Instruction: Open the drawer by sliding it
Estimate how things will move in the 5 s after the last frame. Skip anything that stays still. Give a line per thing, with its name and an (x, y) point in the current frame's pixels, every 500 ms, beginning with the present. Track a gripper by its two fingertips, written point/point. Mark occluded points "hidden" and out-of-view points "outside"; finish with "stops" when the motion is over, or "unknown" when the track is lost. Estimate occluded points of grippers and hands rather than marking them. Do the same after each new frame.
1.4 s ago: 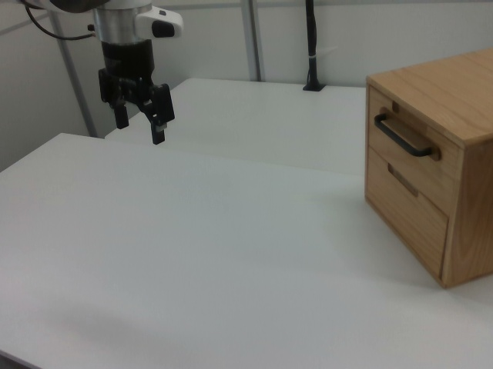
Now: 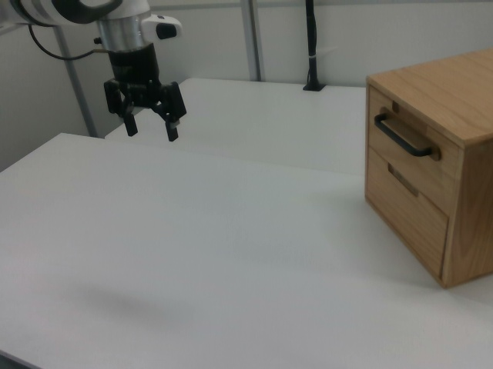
wooden drawer with black handle: (425, 142) (425, 142) (425, 142) (425, 142) (419, 144) (410, 146) (401, 149) (380, 155) (376, 156) stops
gripper: (173, 140)/(136, 136) (252, 107)/(214, 123) (329, 110)/(301, 134) (363, 116)/(342, 138) (402, 118)/(382, 141) (400, 132)/(395, 140) (378, 137)/(373, 144) (313, 128)/(309, 133) (259, 132)/(256, 136) (172, 142)/(156, 143) (147, 162)/(121, 154)

